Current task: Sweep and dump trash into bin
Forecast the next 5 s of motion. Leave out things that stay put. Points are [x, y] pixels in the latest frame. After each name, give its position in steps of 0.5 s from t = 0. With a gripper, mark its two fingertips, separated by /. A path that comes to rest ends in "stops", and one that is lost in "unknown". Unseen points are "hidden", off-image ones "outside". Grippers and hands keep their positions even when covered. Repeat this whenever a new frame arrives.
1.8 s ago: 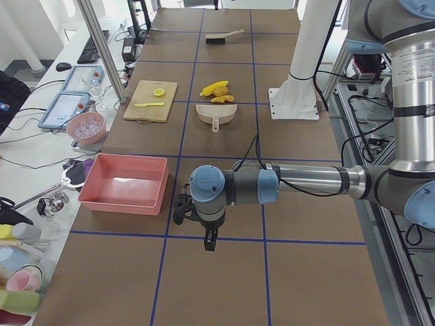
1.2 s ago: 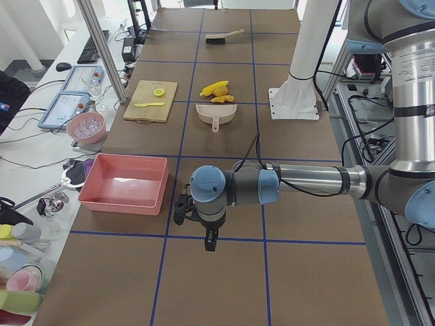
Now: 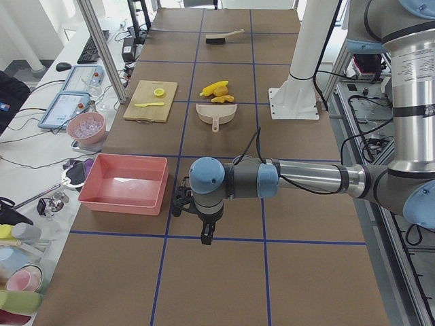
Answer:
robot's left gripper: [208, 237]/[214, 212] [190, 207]/[200, 185] [171, 146]/[187, 132] [180, 110]/[197, 101] [193, 89]/[210, 83] [197, 90]/[215, 90] [197, 90]/[215, 93] [203, 95]/[220, 97] [211, 97]/[228, 98] [212, 104]/[228, 103] [208, 114]/[224, 112]
robot's right gripper: [218, 9]/[219, 2] [218, 8]/[219, 2] [218, 8]/[219, 2] [218, 8]/[219, 2] [218, 8]/[219, 2] [218, 8]/[219, 2] [225, 9]/[225, 4] [227, 16]/[227, 11] [232, 25]/[232, 20] [236, 30]/[238, 25] [238, 36]/[240, 31]

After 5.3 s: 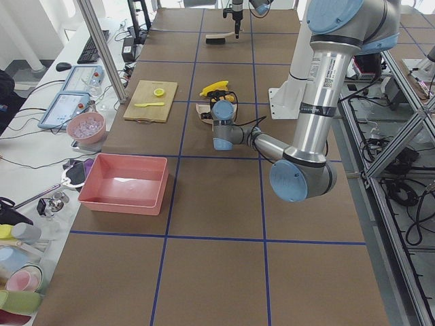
beige hand brush with black bristles: [221, 37] [220, 36] [220, 36] [219, 42] [217, 52] [218, 59] [221, 64] [224, 69] [227, 76] [231, 85] [233, 88]
yellow corn cob: [213, 88] [213, 88] [213, 88] [213, 88] [213, 88] [213, 88] [213, 88] [213, 88] [213, 90] [213, 94] [211, 99]
brown potato: [220, 91] [220, 91] [220, 91] [220, 91] [220, 91] [220, 91] [220, 91] [220, 91] [223, 95] [228, 102] [228, 103]
ginger root: [222, 99] [222, 99] [222, 99] [222, 99] [222, 99] [222, 99] [222, 99] [222, 99] [223, 102] [225, 106] [224, 109]
robot's right gripper: [240, 38]/[241, 32] [242, 37]/[243, 33] [244, 34]/[244, 33] [241, 38]/[241, 37] [241, 51]/[241, 49] [252, 60]/[252, 58] [256, 68]/[255, 65] [249, 66]/[249, 63] [256, 71]/[255, 68] [257, 80]/[256, 77] [259, 83]/[258, 81]

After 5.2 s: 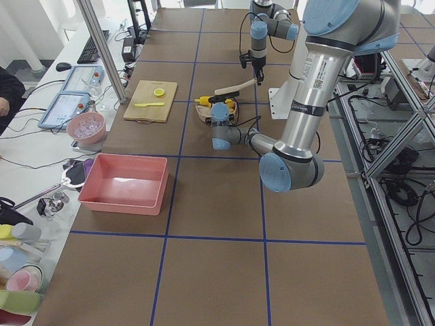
beige hand brush with black bristles: [233, 89] [229, 84] [226, 79] [222, 82] [218, 87] [215, 91] [215, 92] [216, 92] [216, 92] [207, 73] [198, 53]
yellow corn cob: [211, 101] [212, 100] [213, 99] [213, 99] [213, 101] [213, 102] [214, 103] [215, 105] stops
robot's right gripper: [260, 84]/[258, 81] [261, 84]/[260, 81] [255, 75]/[254, 72] [248, 74]/[247, 71] [242, 79]/[241, 76] [241, 86]/[240, 83] [244, 90]/[244, 86] [246, 91]/[246, 88] [245, 89]/[245, 86] [236, 74]/[235, 71] [224, 51]/[224, 48]

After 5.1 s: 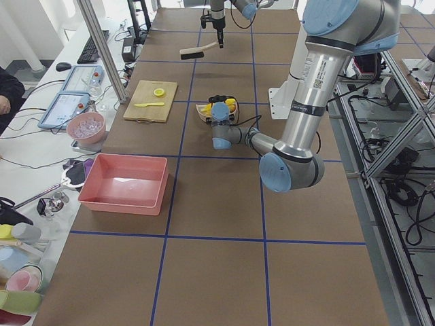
beige hand brush with black bristles: [197, 51] [206, 39] [212, 35] [218, 32] [222, 30] stops
beige dustpan: [216, 113] [217, 112] [217, 111] [217, 110] [211, 109] [198, 107] [184, 105] [170, 105] [156, 105] [142, 106] [137, 112]
yellow corn cob: [218, 105] [219, 104] [219, 103] [219, 102] [213, 100] [199, 99] [185, 97] [169, 96] [152, 95] [136, 95] [129, 115]
brown potato: [228, 105] [228, 103] [229, 102] [229, 102] [222, 101] [205, 102] [188, 102] [173, 103] [159, 105] [145, 107] [140, 119]
ginger root: [225, 109] [226, 107] [226, 106] [226, 105] [220, 104] [207, 102] [194, 100] [180, 98] [165, 97] [150, 96] [140, 111]
robot's left gripper: [213, 121]/[228, 119] [215, 121]/[226, 119] [217, 120]/[224, 119] [218, 119]/[224, 118] [218, 117]/[224, 116] [213, 112]/[218, 111] [196, 109]/[202, 109] [184, 112]/[189, 111] [169, 110]/[174, 108] [158, 112]/[162, 108] [152, 113]/[154, 107]
robot's right gripper: [223, 49]/[223, 46] [227, 37]/[227, 35] [240, 28]/[240, 26] [243, 27]/[243, 25] [244, 28]/[244, 26] [244, 29]/[244, 27] [244, 29]/[244, 28] [244, 29]/[244, 28] [244, 30]/[244, 28] [245, 30]/[244, 27] [243, 27]/[243, 22]

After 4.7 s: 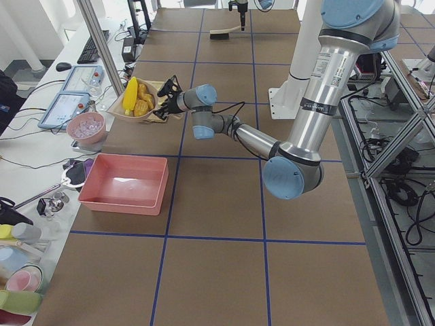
beige dustpan: [138, 106] [137, 115] [136, 124] [135, 132] [136, 131] [139, 127] [147, 117] [155, 108] [159, 101] [160, 96] [183, 98]
yellow corn cob: [130, 95] [129, 124] [127, 152] [126, 180] [128, 194] [130, 202] stops
brown potato: [141, 108] [140, 124] [139, 140] [139, 155] [124, 165] [114, 172] stops
ginger root: [145, 96] [138, 117] [130, 139] [122, 160] [123, 177] [124, 189] stops
robot's left gripper: [156, 113]/[159, 108] [152, 114]/[153, 107] [155, 117]/[153, 110] [156, 126]/[152, 119] [157, 124]/[153, 119] [158, 118]/[154, 112] [169, 115]/[168, 108] [177, 112]/[177, 105] [177, 109]/[180, 103] [174, 107]/[180, 103] [189, 106]/[195, 103]
robot's right gripper: [245, 30]/[244, 25] [242, 25]/[242, 20] [236, 12]/[236, 7] [232, 1]/outside stops

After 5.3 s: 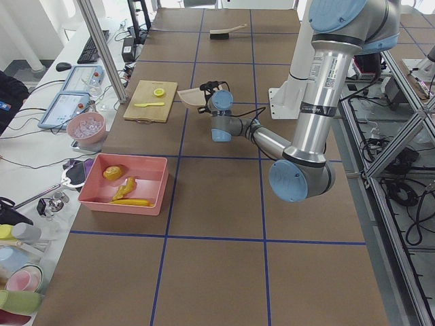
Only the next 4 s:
beige dustpan: [198, 99] [212, 104] [216, 110] [219, 112] stops
robot's left gripper: [203, 109]/[209, 107] [216, 113]/[222, 112] [217, 118]/[223, 118] [218, 122]/[224, 121] [222, 123]/[228, 123] [222, 122]/[228, 122] [221, 120]/[227, 121] stops

